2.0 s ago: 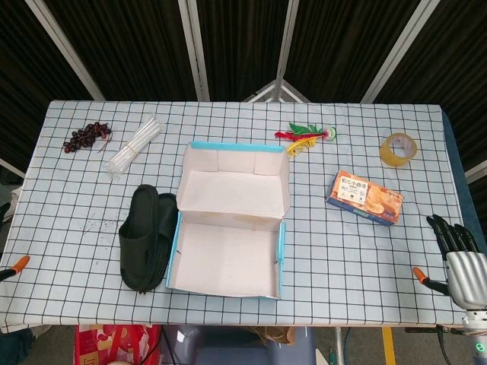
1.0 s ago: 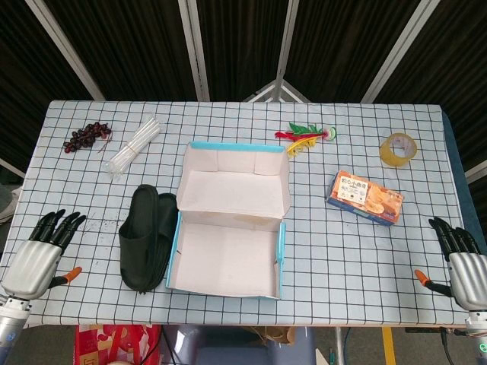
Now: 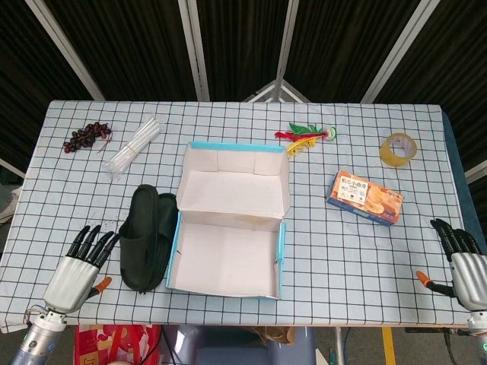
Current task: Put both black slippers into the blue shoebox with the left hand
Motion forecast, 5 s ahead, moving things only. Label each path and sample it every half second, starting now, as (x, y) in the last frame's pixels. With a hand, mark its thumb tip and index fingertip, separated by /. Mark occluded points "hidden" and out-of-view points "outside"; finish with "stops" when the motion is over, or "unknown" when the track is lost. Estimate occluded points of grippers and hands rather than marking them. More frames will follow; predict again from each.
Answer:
black slipper: (140, 238) (140, 238) (140, 238) (140, 238) (140, 238) (140, 238) (139, 237) (139, 236) (133, 231) (119, 211) (128, 194)
left robot hand: (110, 278)/(119, 234) (127, 285)/(125, 239) (132, 282)/(124, 236) (131, 278)/(124, 232) (133, 275)/(125, 231) (134, 274)/(128, 230) (133, 272)/(129, 230) (123, 269)/(126, 233) (112, 264)/(118, 234) (94, 249)/(100, 222) (95, 228)/(114, 210)
right robot hand: (417, 271)/(431, 221) (416, 273)/(429, 221) (415, 274)/(428, 222) (414, 274)/(426, 222) (413, 274)/(424, 223) (412, 273)/(423, 223) (412, 274)/(423, 223) (411, 275)/(422, 224) (411, 275)/(421, 224) stops

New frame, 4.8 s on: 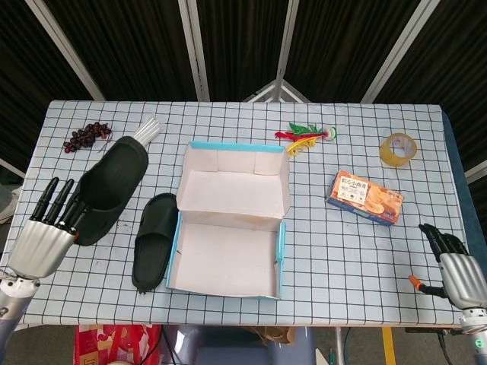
black slipper: (109, 191) (157, 198) (202, 211) (228, 224) (227, 225) (228, 228) (228, 224) (229, 223) (230, 227) (228, 228) (226, 231)
left robot hand: (78, 234)/(88, 208) (120, 218)/(153, 213) (164, 214)/(210, 224) (193, 224)/(237, 237) (195, 226)/(237, 236) (198, 229)/(238, 240) (199, 224)/(238, 236) (201, 223)/(239, 234) (202, 226)/(239, 239) (199, 227)/(235, 241) (196, 229)/(231, 243)

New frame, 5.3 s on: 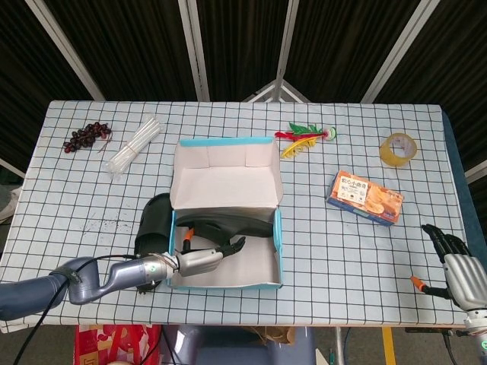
left robot hand: (193, 229)/(228, 240) (195, 231)/(231, 241) (200, 232)/(238, 239) (204, 231)/(246, 237) (203, 231)/(249, 236) (204, 235)/(254, 235) (196, 234)/(236, 218) (156, 234)/(173, 199) (140, 238)/(152, 194) (148, 237)/(156, 195) (156, 237)/(159, 197)

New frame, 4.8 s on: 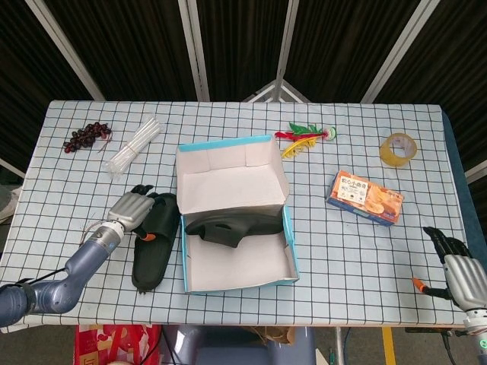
black slipper: (155, 242) (155, 242) (155, 242) (155, 242) (155, 242) (152, 243) (141, 237) (123, 224) (139, 200) (208, 215) (237, 233)
left robot hand: (155, 236)/(159, 195) (157, 239)/(160, 200) (157, 235)/(161, 195) (155, 236)/(161, 197) (153, 235)/(163, 200) (151, 233)/(161, 200) (139, 228)/(150, 194) (120, 216)/(133, 179) (143, 199)/(163, 164) (203, 225)/(246, 207) (229, 248)/(280, 238)

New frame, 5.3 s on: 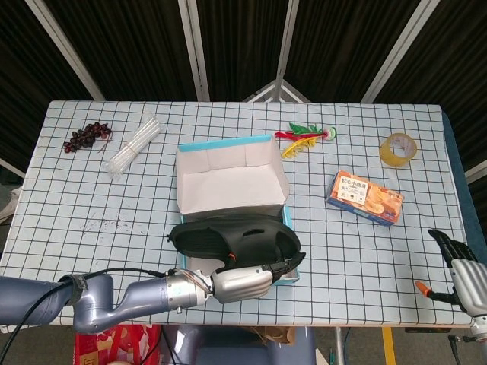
black slipper: (237, 242) (237, 245) (236, 249) (237, 252) (238, 253) (237, 253) (235, 254) (234, 257) (234, 257) (237, 253) (238, 254)
left robot hand: (231, 255)/(279, 248) (234, 257)/(279, 251) (233, 260)/(277, 255) (235, 263)/(277, 259) (235, 263)/(277, 260) (235, 263)/(276, 259) (234, 266)/(274, 261) (232, 271)/(272, 267) (234, 270)/(274, 264) (237, 264)/(277, 257) (236, 265)/(277, 258)

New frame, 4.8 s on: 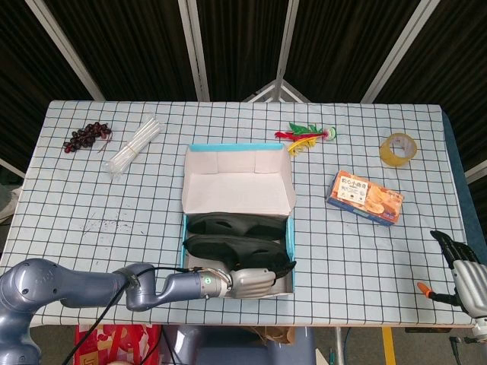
black slipper: (235, 227) (235, 227) (231, 230) (233, 228) (233, 228) (233, 233) (232, 243) (233, 252) (234, 259) stops
black slipper: (237, 253) (238, 256) (235, 260) (237, 253) (237, 253) (239, 259) (240, 271) (240, 282) (239, 292) stops
blue shoebox: (238, 221) (240, 221) (236, 225) (237, 221) (237, 221) (238, 225) (237, 236) (238, 244) (238, 249) stops
left robot hand: (237, 264)/(277, 257) (236, 266)/(278, 260) (231, 271)/(274, 268) (237, 262)/(288, 259) (239, 260)/(295, 253) (236, 248)/(294, 234) (230, 248)/(287, 229) (226, 252)/(282, 235) (212, 252)/(261, 236) (187, 251)/(221, 231) (145, 248)/(160, 217)

